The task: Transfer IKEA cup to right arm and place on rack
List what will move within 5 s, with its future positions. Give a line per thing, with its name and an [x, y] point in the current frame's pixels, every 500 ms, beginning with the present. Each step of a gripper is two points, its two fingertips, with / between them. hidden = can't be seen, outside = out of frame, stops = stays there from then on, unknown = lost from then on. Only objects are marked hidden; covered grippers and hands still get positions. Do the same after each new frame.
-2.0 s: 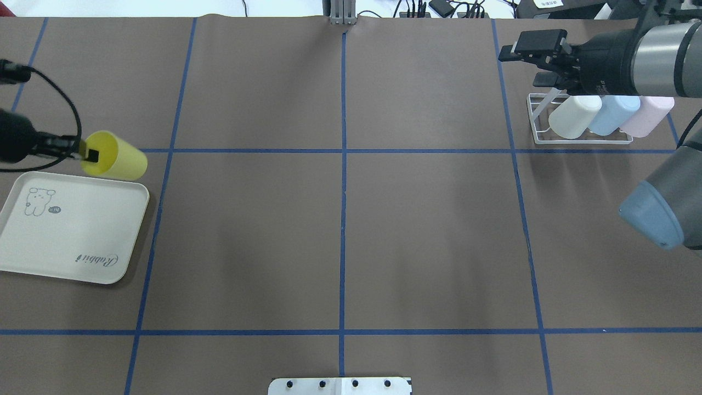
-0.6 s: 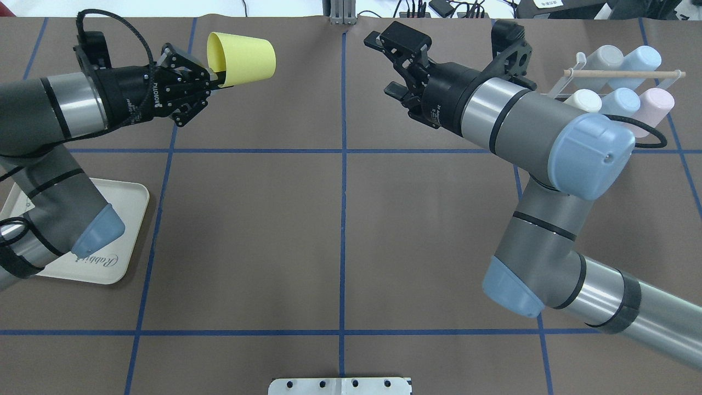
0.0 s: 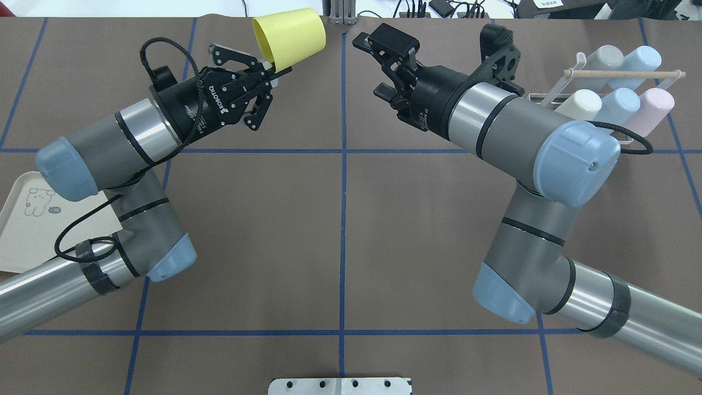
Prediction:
yellow cup: [290, 37] [302, 41] [316, 57] [334, 65] [346, 70] [351, 74] [356, 78] [358, 78] [374, 61] [404, 37] [456, 34]
robot's left gripper: [289, 64]/[288, 62] [302, 65]/[302, 64] [318, 82]/[317, 81] [335, 90]/[335, 89] [348, 95]/[348, 93] [361, 103]/[360, 102] [366, 103]/[365, 101] [369, 118]/[355, 88] [362, 127]/[338, 75] [342, 105]/[318, 53] [288, 107]/[278, 63]
robot's right gripper: [357, 41]/[376, 87] [356, 40]/[373, 85] [355, 35]/[372, 81] [354, 33]/[370, 80] [353, 34]/[370, 80] [353, 35]/[369, 81] [353, 36]/[368, 80] [352, 41]/[363, 75] [365, 23]/[375, 58] [399, 1]/[412, 33] [441, 3]/[464, 25]

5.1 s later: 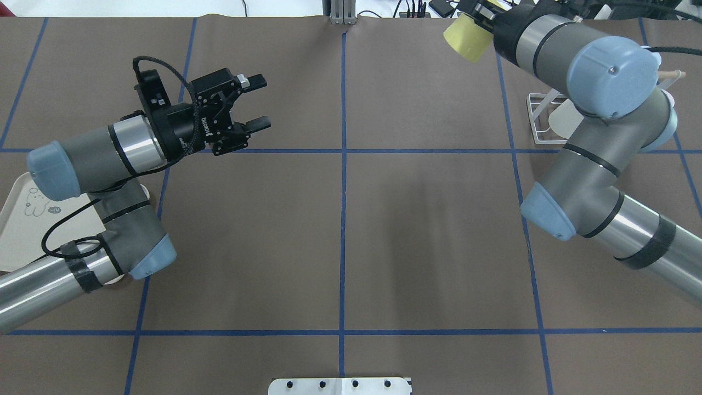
yellow cup: [471, 34] [516, 30] [562, 25] [578, 23] [582, 26] [584, 33] [585, 45] [585, 54] [575, 70] stops
robot's left gripper: [272, 117]/[266, 79] [220, 115]/[224, 86] [180, 120]/[192, 100] [176, 121]/[189, 103] [175, 122]/[189, 104] [175, 122]/[188, 104] [175, 122]/[188, 104] [175, 122]/[188, 104] [175, 122]/[188, 104] [161, 113]/[175, 95] [71, 87]/[95, 83]
robot's right gripper: [460, 4]/[485, 22] outside/[563, 1] outside [565, 5]/[597, 5] [568, 13]/[600, 12] [566, 20]/[597, 19] [566, 32]/[597, 31] [566, 45]/[596, 44] [561, 46]/[601, 43] [578, 31]/[619, 28] [661, 27]/outside

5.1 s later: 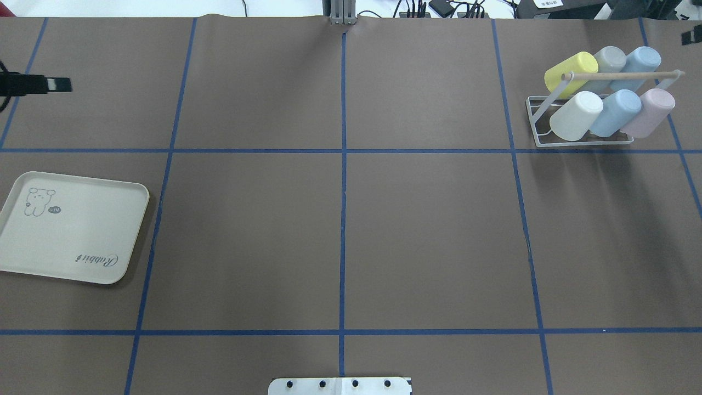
robot's left gripper: [36, 84]/[63, 86] outside outside outside outside outside outside outside outside outside outside
robot's right gripper: [685, 44]/outside outside outside outside outside outside outside outside outside outside outside

